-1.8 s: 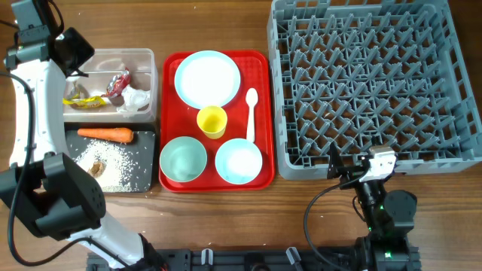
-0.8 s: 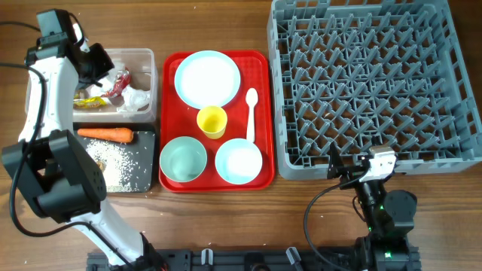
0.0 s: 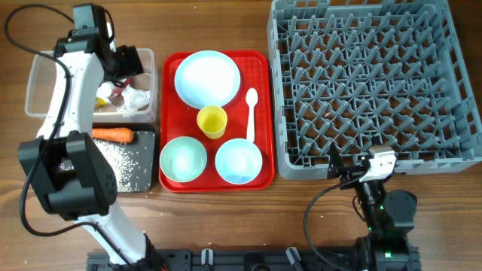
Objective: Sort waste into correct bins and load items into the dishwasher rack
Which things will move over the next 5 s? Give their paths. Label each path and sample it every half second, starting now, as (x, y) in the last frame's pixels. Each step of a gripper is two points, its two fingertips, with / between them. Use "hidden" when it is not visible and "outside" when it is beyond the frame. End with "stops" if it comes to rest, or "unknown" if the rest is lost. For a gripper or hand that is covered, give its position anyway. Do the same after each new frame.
robot's left gripper: (108, 78)/(138, 69) (107, 63)/(126, 58) (111, 73)/(137, 67) (122, 89)/(123, 89) (101, 78)/(133, 67) (105, 73)/(138, 63) (115, 71)/(136, 65) (112, 62)/(152, 60) (138, 66)/(176, 62) (177, 88)/(213, 87) (185, 103)/(222, 101)

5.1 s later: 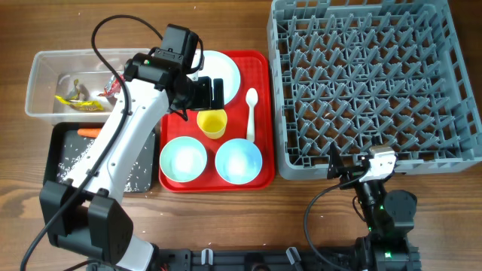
yellow cup: (212, 122) (212, 122) (213, 122) (213, 122) (213, 122) (213, 122) (216, 112) (223, 88) (216, 57) (210, 51) (210, 49)
robot's left gripper: (184, 103)/(221, 100) (185, 119)/(216, 117) (192, 109)/(202, 109) (190, 122)/(201, 121) (192, 116)/(204, 115) (197, 116)/(205, 115) (202, 120)/(205, 119) (204, 105)/(204, 105) (200, 56)/(200, 56) (198, 53)/(198, 53) (198, 49)/(198, 49)
robot's right gripper: (332, 144)/(371, 138) (332, 144)/(371, 138) (332, 144)/(371, 138) (332, 144)/(371, 138) (332, 144)/(371, 138) (332, 144)/(371, 138) (332, 144)/(371, 138) (332, 144)/(371, 138) (335, 143)/(375, 138) (332, 143)/(372, 135) (312, 118)/(342, 91)

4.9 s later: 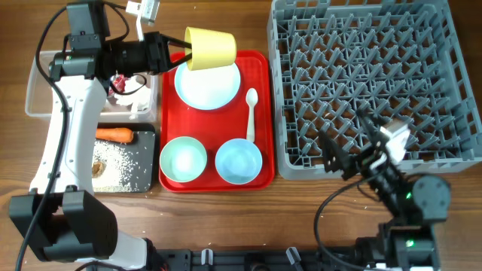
yellow cup: (210, 49) (210, 48) (237, 59) (249, 67) (252, 68) (253, 68) (257, 71) (258, 70) (256, 68) (322, 46) (381, 43)
robot's left gripper: (198, 50)/(198, 50) (198, 49)/(198, 49) (224, 59)/(224, 59) (238, 66)/(238, 66) (240, 66)/(240, 66) (240, 64)/(240, 64) (247, 68)/(247, 68) (245, 65)/(246, 65) (242, 66)/(243, 66) (229, 58)/(229, 58) (224, 62)/(224, 62)
robot's right gripper: (320, 129)/(355, 107) (299, 76)/(299, 53) (276, 87)/(272, 64) (266, 97)/(262, 65) (266, 96)/(262, 64) (265, 97)/(261, 66) (258, 93)/(255, 65) (257, 88)/(256, 65) (257, 86)/(255, 63) (260, 88)/(258, 71) (283, 86)/(280, 69)

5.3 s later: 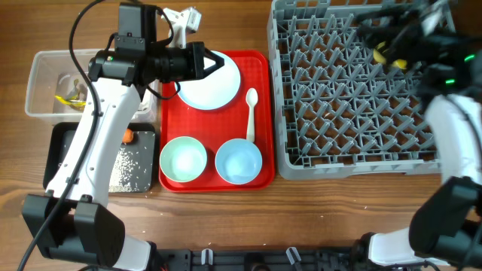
yellow cup: (393, 54) (395, 53) (395, 53) (395, 51) (380, 43) (364, 35) (339, 39) (325, 49) (327, 52) (333, 58) (335, 65)
robot's left gripper: (222, 61)/(222, 61) (213, 58)/(213, 58) (198, 57)/(201, 56) (198, 63)/(200, 62) (198, 64)/(200, 64) stops
robot's right gripper: (363, 29)/(363, 18) (448, 10)/(451, 21) (387, 40)/(414, 44) (381, 56)/(402, 58) (385, 50)/(385, 50) (361, 38)/(361, 38) (342, 49)/(342, 48) (325, 59)/(325, 59) (326, 65)/(327, 65) (333, 77)/(339, 77) (354, 58)/(356, 58)

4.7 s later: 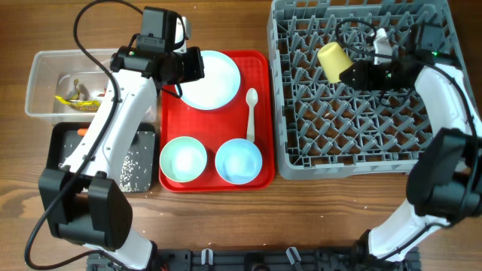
yellow cup: (335, 62) (336, 66) (336, 68) (340, 73) stops
robot's left gripper: (197, 67)/(200, 66) (197, 67)/(201, 66) (194, 67)/(199, 66) (190, 67)/(196, 67) (185, 66)/(196, 65) (174, 82)/(204, 77) (176, 93)/(201, 89) (163, 100)/(189, 93) (117, 96)/(152, 76) stops
robot's right gripper: (341, 76)/(351, 76) (338, 36)/(338, 36) (331, 42)/(331, 42) (337, 62)/(337, 62) (334, 71)/(347, 69) (307, 90)/(334, 87) (288, 102)/(311, 98) (242, 137)/(264, 121) (240, 150)/(255, 135) (241, 152)/(248, 142) (241, 149)/(245, 143)

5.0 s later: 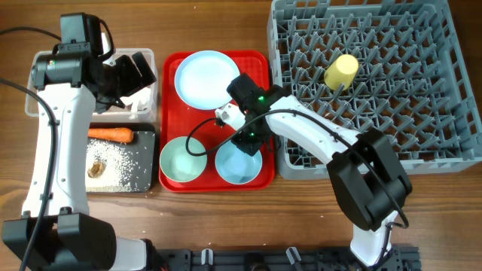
light blue bowl: (239, 161) (239, 162) (238, 162) (238, 162) (237, 162) (236, 154) (240, 114) (295, 28) (304, 19) stops
robot's right gripper: (241, 149)/(245, 143) (242, 152)/(247, 143) (247, 148)/(249, 146) (250, 149)/(250, 148) (248, 148)/(248, 148) (246, 144)/(246, 143) (253, 97)/(253, 97) outside (331, 5)/(331, 5) (329, 7)/(329, 7) (327, 1)/(327, 1)

